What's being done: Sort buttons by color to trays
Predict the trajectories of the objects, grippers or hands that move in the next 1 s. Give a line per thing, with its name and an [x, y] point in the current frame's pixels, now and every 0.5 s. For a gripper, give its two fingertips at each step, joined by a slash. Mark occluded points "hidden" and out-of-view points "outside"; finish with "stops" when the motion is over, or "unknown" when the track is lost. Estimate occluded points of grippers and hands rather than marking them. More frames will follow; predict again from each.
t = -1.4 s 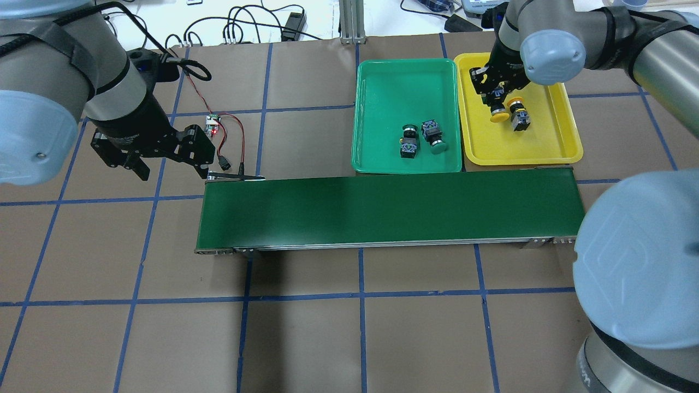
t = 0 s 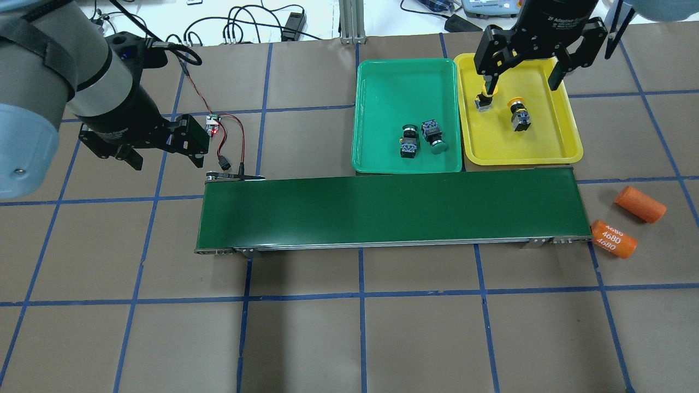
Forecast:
robot's right gripper: [492, 90]/[549, 87] [482, 107]/[543, 102] [481, 100]/[543, 99]

